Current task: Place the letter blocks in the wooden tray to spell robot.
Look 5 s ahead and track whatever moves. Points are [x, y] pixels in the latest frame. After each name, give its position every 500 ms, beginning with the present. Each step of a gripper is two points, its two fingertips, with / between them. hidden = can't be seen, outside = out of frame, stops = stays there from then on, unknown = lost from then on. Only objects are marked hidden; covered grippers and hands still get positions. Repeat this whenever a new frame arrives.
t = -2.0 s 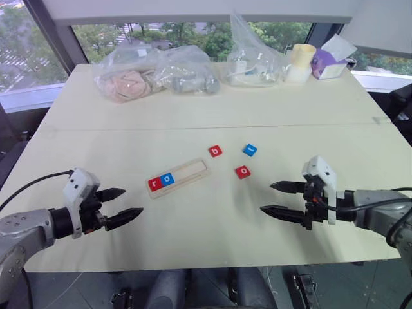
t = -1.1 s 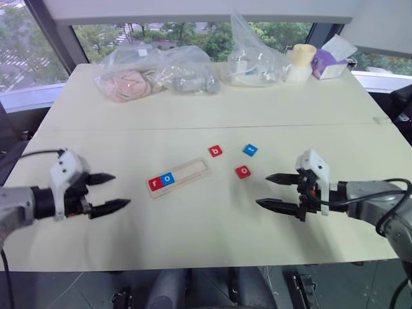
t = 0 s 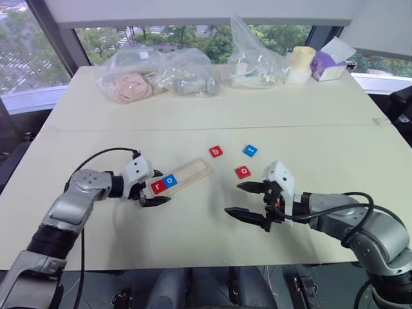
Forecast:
wooden tray: [180, 178] [184, 179] [187, 182] [191, 184] [188, 185] stops
red letter r block: [158, 187] [165, 183] [169, 181] [173, 182] [170, 182] stops
blue letter o block: [170, 182] [178, 180] [182, 180] [186, 182] [182, 182] stops
red letter b block: [215, 151] [215, 151] [215, 151] [214, 151] [211, 151] [208, 151] [220, 139] [259, 174] [263, 189] stops
blue letter t block: [250, 150] [250, 150] [250, 150] [250, 150] hidden [241, 149] hidden [241, 149] stops
left gripper: [164, 174]/[171, 198] [164, 174]/[172, 196] [171, 171]/[171, 195] [169, 164]/[170, 189] [147, 146]/[157, 169] [138, 153]/[155, 172] [151, 147]/[168, 170] [174, 157]/[186, 183] [181, 165]/[190, 192] [178, 188]/[179, 221] [178, 194]/[179, 227]
right gripper: [236, 185]/[224, 209] [238, 183]/[225, 207] [242, 185]/[229, 208] [239, 174]/[224, 194] [221, 139]/[204, 156] [211, 141]/[195, 152] [221, 132]/[212, 139] [262, 170]/[250, 171] [272, 183]/[250, 181] [276, 180]/[260, 200] [272, 174]/[263, 200]

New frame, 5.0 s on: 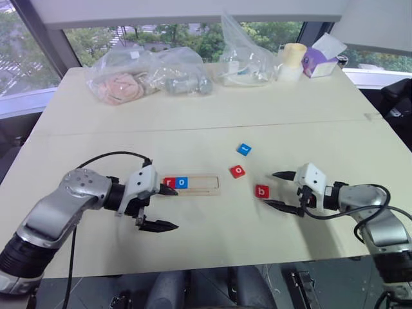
red letter b block: [261, 191] [261, 189] [214, 173] [195, 181] [191, 182] stops
red letter o block: [236, 171] [236, 171] [236, 171] hidden hidden [236, 171] [234, 171] [238, 167] [251, 181] [250, 189] [250, 189]
left gripper: [178, 194]/[179, 227] [174, 192]/[176, 224] [134, 180]/[142, 206] [141, 184]/[150, 211] [142, 181]/[153, 207] [153, 165]/[165, 190] [181, 169]/[192, 195] [181, 170]/[192, 197] [190, 177]/[199, 206] [192, 177]/[199, 207] [191, 180]/[194, 212]
right gripper: [272, 174]/[263, 200] [261, 183]/[258, 196] [214, 166]/[213, 181] [196, 173]/[194, 187] [189, 165]/[187, 192] [227, 127]/[213, 149] [248, 158]/[228, 173] [243, 162]/[233, 169] [256, 174]/[244, 183] [259, 175]/[241, 191] [265, 170]/[260, 193]

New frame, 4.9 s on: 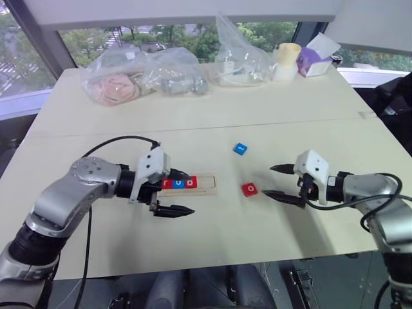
red letter o block: [250, 189] [250, 189] [246, 186] [207, 165] [204, 178] stops
left gripper: [192, 179]/[195, 211] [185, 183]/[191, 218] [173, 180]/[179, 211] [161, 166]/[171, 191] [165, 168]/[175, 194] [168, 170]/[178, 195] [167, 169]/[178, 195] [158, 173]/[166, 198] [157, 174]/[167, 199] [158, 172]/[167, 196] [181, 157]/[192, 183]
right gripper: [270, 168]/[261, 191] [248, 178]/[252, 201] [248, 179]/[247, 193] [210, 160]/[207, 173] [206, 171]/[203, 185] [202, 162]/[201, 184] [211, 154]/[206, 182] [207, 159]/[202, 188] [205, 154]/[200, 183] [229, 144]/[216, 167] [246, 143]/[228, 158]

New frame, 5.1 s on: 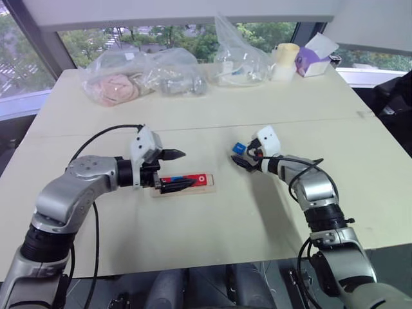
blue letter t block: [240, 149] [246, 143] [254, 147] [256, 180] [256, 188] [256, 188] [253, 186] [244, 184] [228, 181] [214, 179] [210, 179]
left gripper: [186, 154]/[197, 180] [184, 156]/[193, 182] [187, 162]/[195, 191] [190, 175]/[196, 206] [183, 180]/[188, 212] [182, 179]/[188, 210] [183, 177]/[190, 207] [179, 175]/[186, 205] [167, 175]/[174, 204] [159, 178]/[167, 205] [160, 177]/[169, 205]
right gripper: [250, 143]/[230, 156] [250, 137]/[235, 143] [258, 139]/[242, 143] [262, 168]/[239, 170] [265, 170]/[255, 192] [262, 170]/[260, 198] [253, 167]/[253, 194] [243, 167]/[243, 191] [228, 170]/[227, 188] [215, 172]/[214, 186] [211, 172]/[210, 185]

